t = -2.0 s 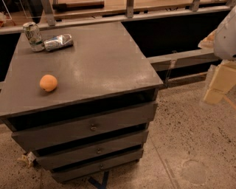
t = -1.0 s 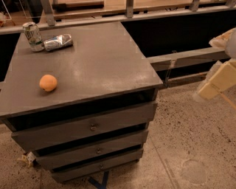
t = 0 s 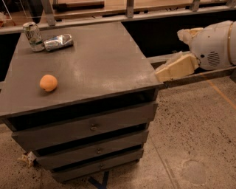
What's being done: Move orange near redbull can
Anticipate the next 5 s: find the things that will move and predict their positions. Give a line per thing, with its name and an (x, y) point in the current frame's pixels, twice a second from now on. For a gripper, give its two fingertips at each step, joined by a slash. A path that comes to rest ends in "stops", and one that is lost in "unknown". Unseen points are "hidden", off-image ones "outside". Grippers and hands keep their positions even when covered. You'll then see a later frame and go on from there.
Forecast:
robot gripper: (151, 79)/(178, 34) (138, 83)/(161, 42) (133, 89)/(155, 48) (122, 101)/(143, 65) (111, 103)/(133, 68) (101, 101)/(123, 66) (91, 97)/(112, 62) (77, 96)/(98, 60) (65, 99)/(85, 63) (56, 100)/(75, 65) (51, 99)/(69, 65)

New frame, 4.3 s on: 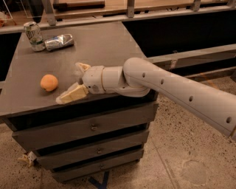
orange: (48, 83) (48, 83) (48, 83) (48, 83) (48, 83) (48, 83) (48, 83) (49, 80) (56, 74) (68, 71) (73, 70)
robot gripper: (58, 101)/(76, 65) (52, 99)/(71, 65) (47, 98)/(66, 64) (42, 96)/(61, 64) (38, 96)/(56, 62) (36, 96)/(51, 66) (34, 90)/(42, 73) (36, 85)/(41, 72) (43, 77)/(48, 66) (55, 73)/(62, 63) (60, 72)/(67, 62)

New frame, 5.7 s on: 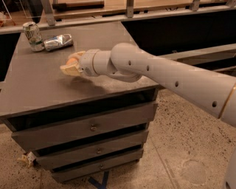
orange: (74, 66) (79, 56) (83, 50) (87, 46) (85, 41) (82, 40) (79, 40) (78, 41) (76, 41) stops
robot gripper: (61, 68)/(69, 58) (66, 57)/(75, 48) (71, 51)/(79, 42) (75, 47)/(83, 38) (74, 41)/(81, 33) (71, 40)/(78, 33) (69, 41)/(75, 33) (67, 41)/(74, 33) (66, 42)/(73, 35) stops

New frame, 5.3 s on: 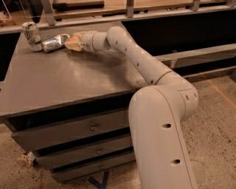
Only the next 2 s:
robot gripper: (65, 44)/(73, 35) (65, 47)/(80, 31) (65, 51)/(87, 27) (73, 51)/(97, 27) (83, 51)/(111, 26)

